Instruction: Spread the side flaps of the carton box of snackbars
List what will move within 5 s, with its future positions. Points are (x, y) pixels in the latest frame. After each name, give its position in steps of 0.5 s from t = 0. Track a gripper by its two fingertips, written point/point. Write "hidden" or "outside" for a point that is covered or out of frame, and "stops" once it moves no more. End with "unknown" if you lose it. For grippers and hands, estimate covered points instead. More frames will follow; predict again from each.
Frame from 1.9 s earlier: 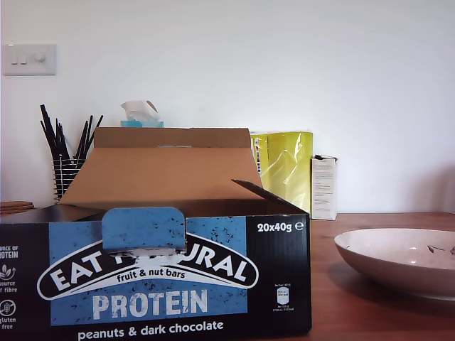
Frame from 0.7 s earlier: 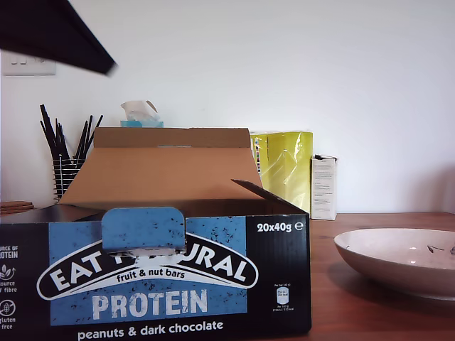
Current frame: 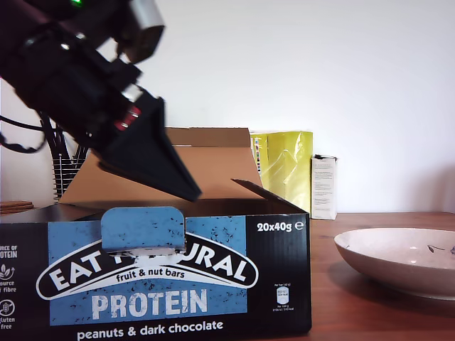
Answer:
robot's left gripper: (199, 198)/(199, 198) (250, 192)/(251, 192) (277, 155)/(278, 155) (308, 172)/(308, 172) (325, 164)/(325, 164) (363, 183)/(364, 183) (353, 224)/(353, 224) (343, 226)/(343, 226) (238, 148)/(239, 148) (126, 109)/(175, 101) (55, 135)/(123, 143)

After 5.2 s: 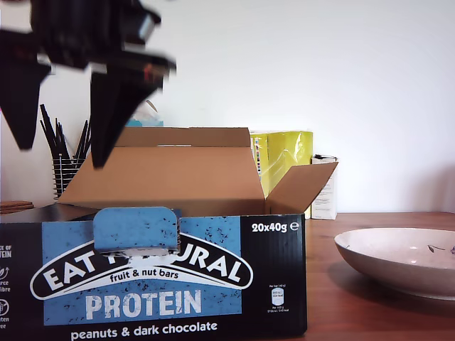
robot's left gripper: (30, 152)/(100, 168) (31, 172)/(100, 192) (23, 186)/(92, 205) (31, 199)/(100, 216) (13, 212)/(81, 234) (11, 211)/(78, 234) (3, 205)/(69, 231) outside/(67, 207) outside/(60, 190) outside/(55, 186) outside/(47, 185)

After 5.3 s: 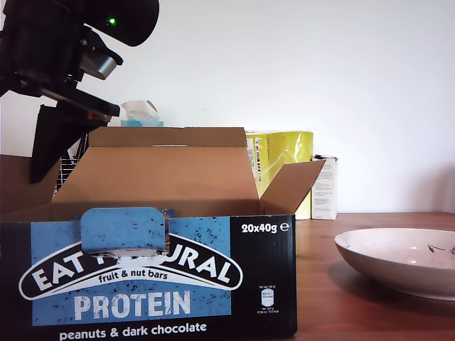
robot's left gripper: outside/(36, 184) outside/(16, 185) outside outside outside outside outside outside outside outside outside

